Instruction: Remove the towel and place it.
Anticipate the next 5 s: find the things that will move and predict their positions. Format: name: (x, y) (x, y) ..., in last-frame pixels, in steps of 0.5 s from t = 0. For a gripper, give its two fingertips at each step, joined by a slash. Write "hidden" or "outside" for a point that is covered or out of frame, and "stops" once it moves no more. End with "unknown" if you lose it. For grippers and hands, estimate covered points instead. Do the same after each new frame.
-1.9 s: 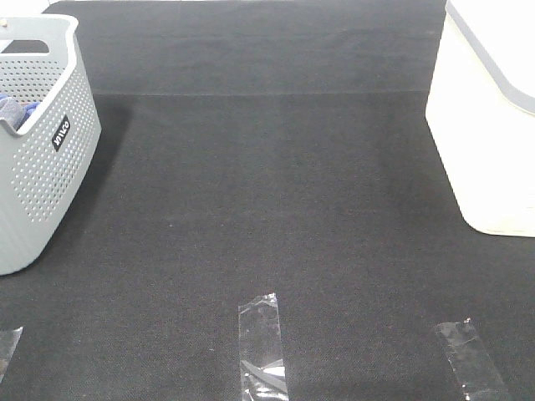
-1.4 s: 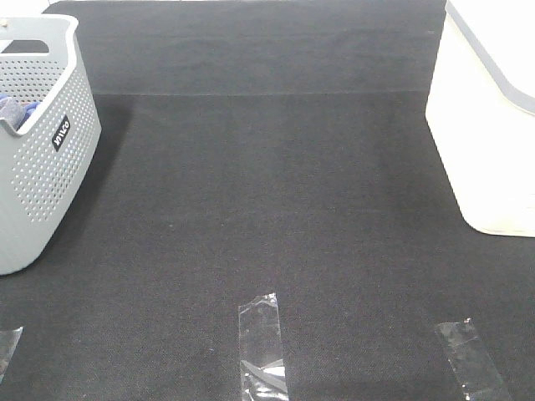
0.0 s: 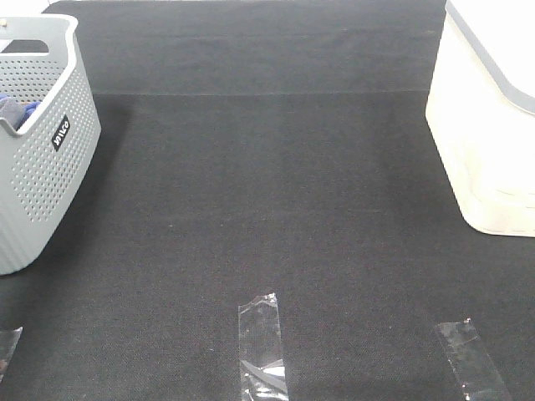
gray towel: (8, 114) (8, 114) (8, 114) (8, 114) (8, 114) (8, 114) (8, 112) (5, 97) (13, 72) (51, 61) (111, 63)

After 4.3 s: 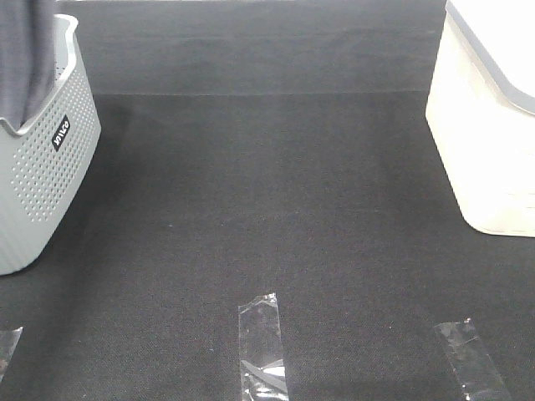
gray towel: (23, 60) (83, 62) (129, 66) (155, 76) (167, 84) (169, 84) (169, 84) (169, 84) (171, 86) (175, 94) (179, 103)
right gripper: outside outside outside outside (442, 155)/(475, 130) (358, 148)/(386, 114) (295, 179)/(318, 144) (246, 191)/(269, 158) (200, 195)/(230, 164) (206, 192)/(224, 172) (211, 189)/(217, 179)

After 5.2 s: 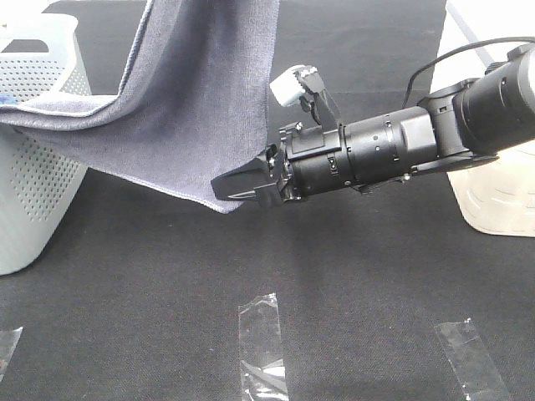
gray towel: (180, 106) (176, 108) (203, 100) (238, 81) (252, 98) (276, 76) (281, 65) (283, 57) (280, 52) (267, 62) (261, 89)
right gripper: (212, 188)/(216, 181) (238, 183)/(240, 175) (318, 141)/(316, 134) (385, 69)/(380, 63) outside outside outside outside outside outside (405, 38)/(410, 39)

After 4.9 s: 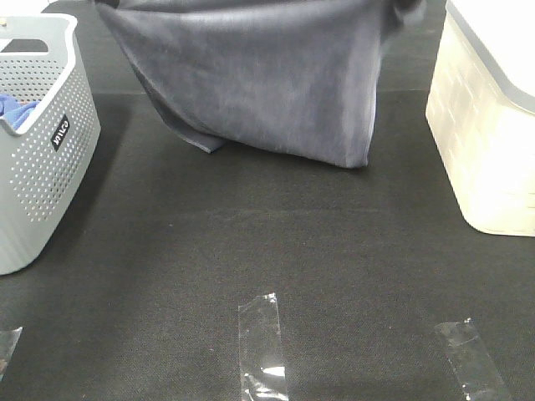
gray towel: (261, 74) (263, 130) (259, 184) (239, 258) (231, 288) (222, 289) stops
left gripper: (110, 5)/(115, 5) (76, 97)/(82, 97) (38, 182)/(44, 181) outside outside outside outside (0, 279)/(13, 255) (38, 208)/(79, 197) (105, 135)/(154, 134) (148, 117)/(193, 118)
right gripper: (402, 10)/(407, 10) (412, 116)/(418, 117) (453, 219)/(460, 221) (482, 348)/(487, 352) (514, 396)/(519, 399) outside outside (497, 324)/(525, 344) (462, 189)/(517, 197) (396, 103)/(446, 106) (344, 101)/(379, 101)

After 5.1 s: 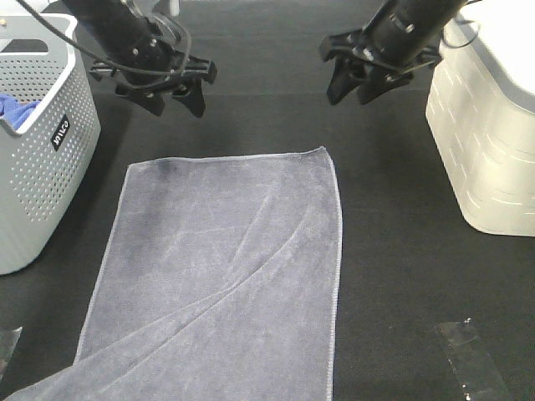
gray towel: (219, 288) (219, 288) (219, 288) (219, 288) (225, 287) (233, 285) (235, 284) (236, 284) (236, 283) (235, 271) (244, 248)
left gripper: (158, 115)/(201, 117) (155, 125)/(196, 129) (155, 125)/(196, 129) (155, 125)/(196, 129) (156, 124)/(197, 127) (157, 124)/(198, 126) (154, 151)/(193, 154) (161, 164)/(188, 167) (174, 166)/(184, 167) (176, 127)/(181, 128) (188, 74)/(193, 74)
right gripper: (332, 104)/(364, 103) (322, 149)/(349, 145) (321, 162)/(343, 158) (328, 164)/(333, 161) (340, 156)/(345, 154) (361, 140)/(366, 139) (366, 140)/(371, 139) (368, 140)/(373, 139) (368, 140)/(373, 139) (374, 132)/(379, 131) (378, 78)/(383, 77)

